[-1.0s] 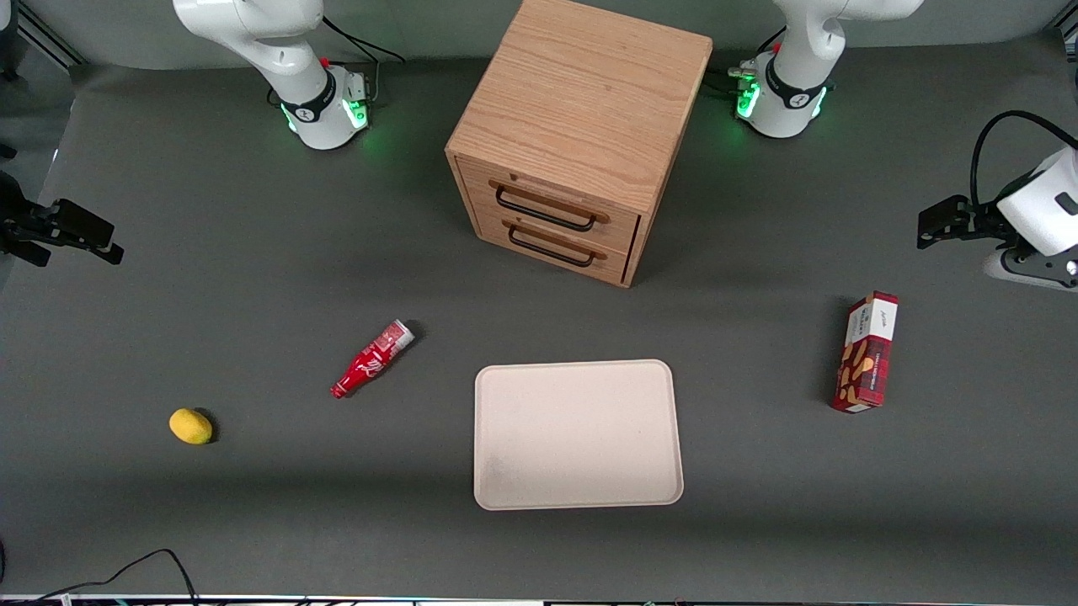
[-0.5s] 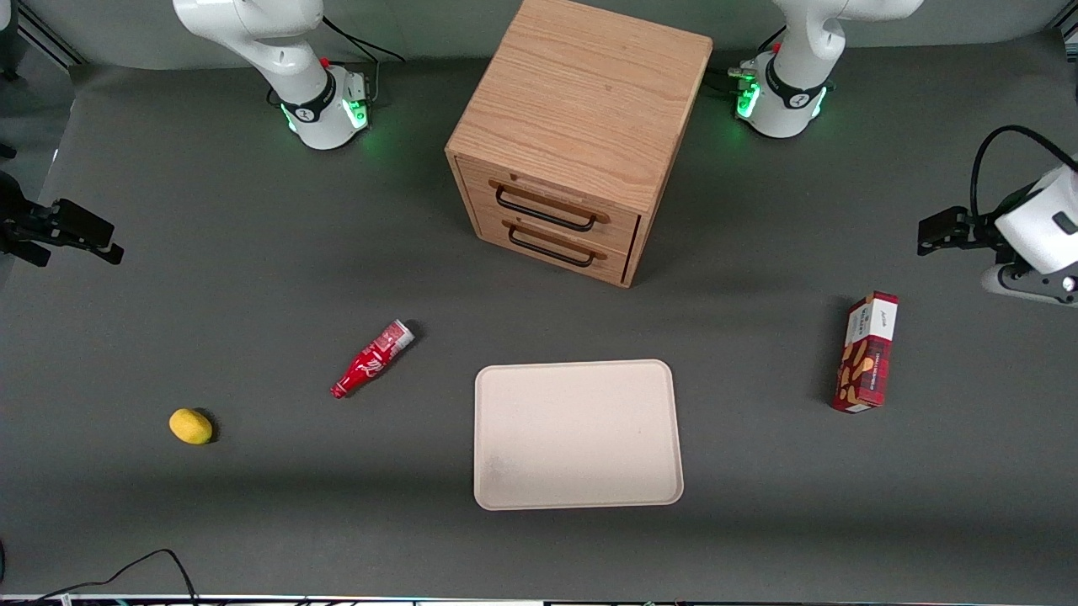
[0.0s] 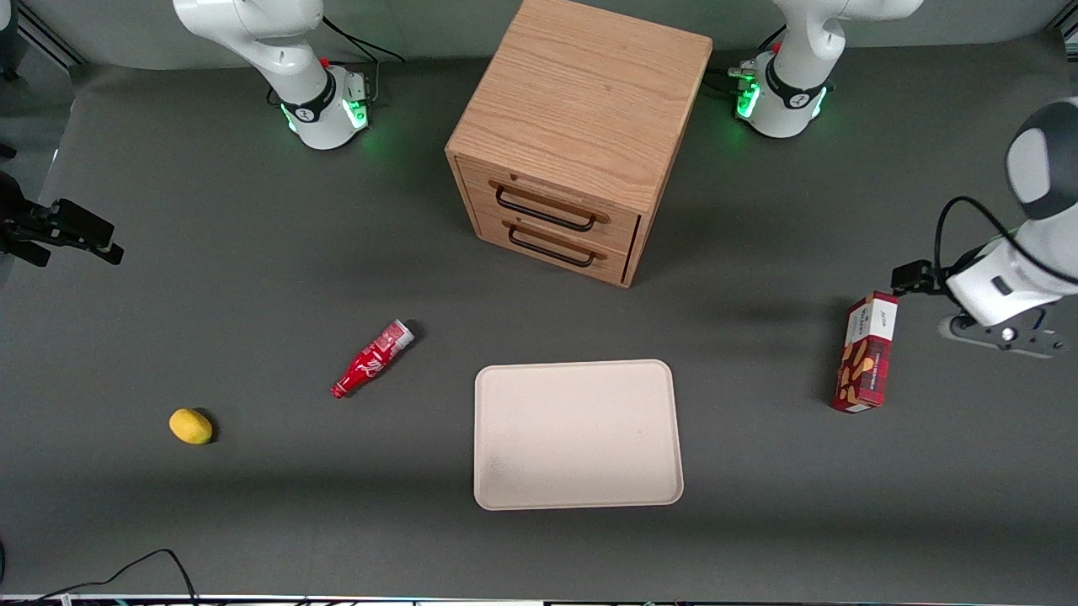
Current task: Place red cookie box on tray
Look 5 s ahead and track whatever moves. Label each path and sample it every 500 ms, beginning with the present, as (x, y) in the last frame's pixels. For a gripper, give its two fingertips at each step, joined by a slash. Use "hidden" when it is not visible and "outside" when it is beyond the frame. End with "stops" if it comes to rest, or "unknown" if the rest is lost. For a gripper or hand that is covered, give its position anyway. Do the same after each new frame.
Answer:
red cookie box: (866, 352) (866, 352) (866, 352) (866, 352) (866, 352) (869, 353) (874, 351) (929, 307) (961, 256) (900, 271) (716, 347)
gripper: (897, 292)/(959, 304) (869, 330)/(923, 347) (851, 345)/(900, 362) (851, 350)/(899, 366) (856, 354)/(887, 365) (862, 357)/(878, 363) (866, 354)/(882, 360) (921, 310)/(939, 318) (959, 259)/(981, 267) (887, 276)/(909, 284) (693, 363)/(713, 367)

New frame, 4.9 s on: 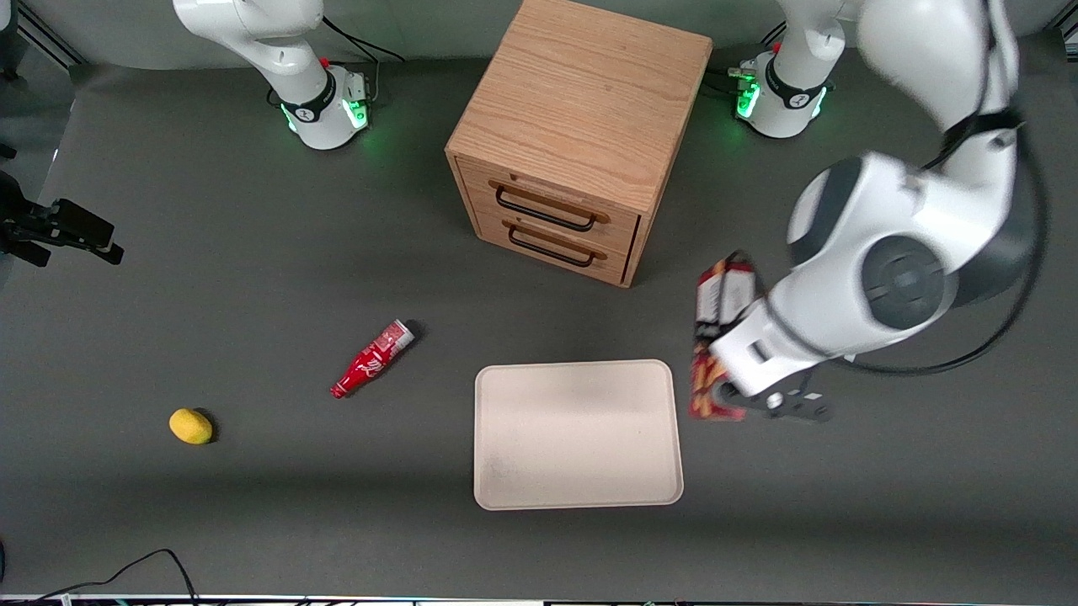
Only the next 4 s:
red cookie box: (724, 337) (665, 408) (658, 420) (658, 429) stops
gripper: (714, 348)/(734, 352) (655, 416)/(673, 418) (648, 429)/(665, 430) (647, 438)/(664, 440) (643, 441)/(677, 444) (640, 434)/(691, 439) (680, 394)/(739, 399) (820, 347)/(889, 357) (914, 280)/(989, 290)

